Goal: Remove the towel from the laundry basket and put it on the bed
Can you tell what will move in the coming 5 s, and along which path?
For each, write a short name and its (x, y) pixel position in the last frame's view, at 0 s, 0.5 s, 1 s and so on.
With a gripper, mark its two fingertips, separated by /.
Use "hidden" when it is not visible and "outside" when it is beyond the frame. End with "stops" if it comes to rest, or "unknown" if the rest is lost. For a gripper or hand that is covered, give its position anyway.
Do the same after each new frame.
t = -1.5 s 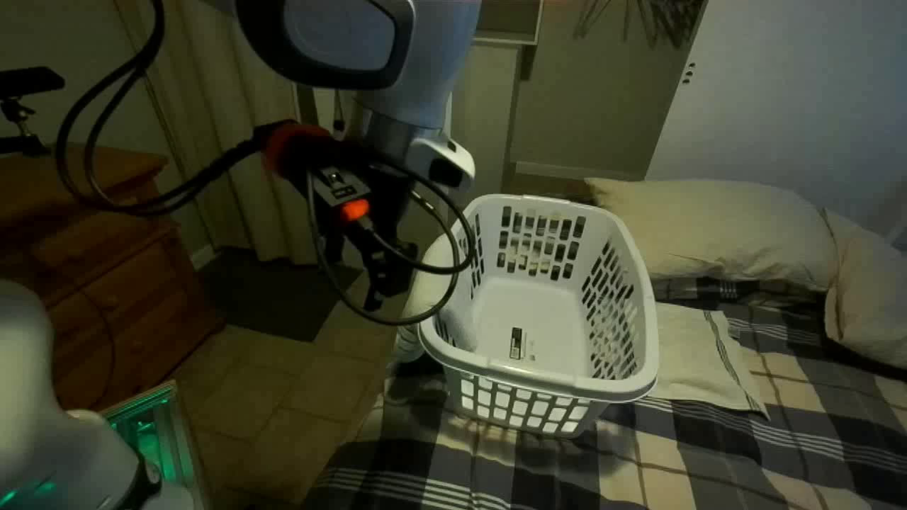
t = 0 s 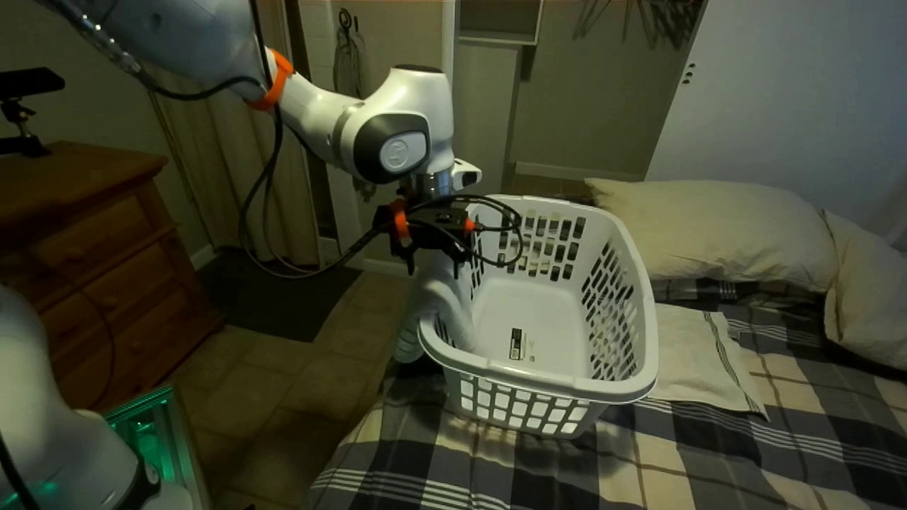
white towel with teal stripes: (432, 312) (432, 312) (430, 300) (428, 285) (416, 271) (369, 273) (334, 301) (338, 368) (342, 435) (361, 472) (396, 474)
gripper: (457, 276)/(415, 273) (447, 281)/(428, 280) (444, 278)/(438, 278) (451, 257)/(444, 256) (423, 235)/(416, 234) (366, 227)/(359, 223) (322, 262)/(316, 256) (311, 344)/(306, 336) (325, 406)/(319, 399) (387, 440)/(381, 435) (416, 448)/(410, 443)

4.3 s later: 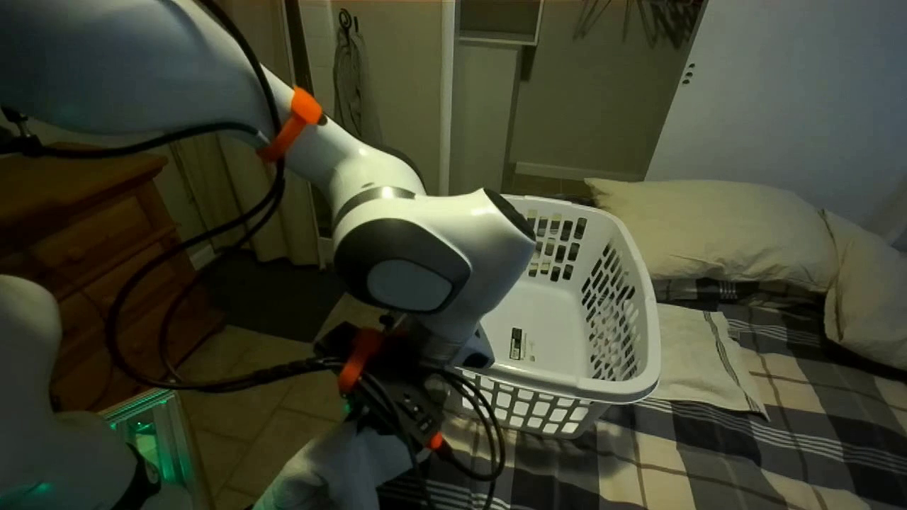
white towel with teal stripes: (344, 470) (380, 473) (410, 475) (432, 489) (469, 494) (504, 494) (510, 485) (490, 466) stops
gripper: (355, 435)/(349, 429) (405, 445)/(399, 440) (431, 448)/(425, 444) (447, 470)/(439, 466) (501, 477)/(493, 473) (525, 477)/(516, 473) (518, 461)/(510, 458) (468, 431)/(451, 420) (448, 434)/(412, 403) (447, 442)/(410, 405) (437, 436)/(407, 392)

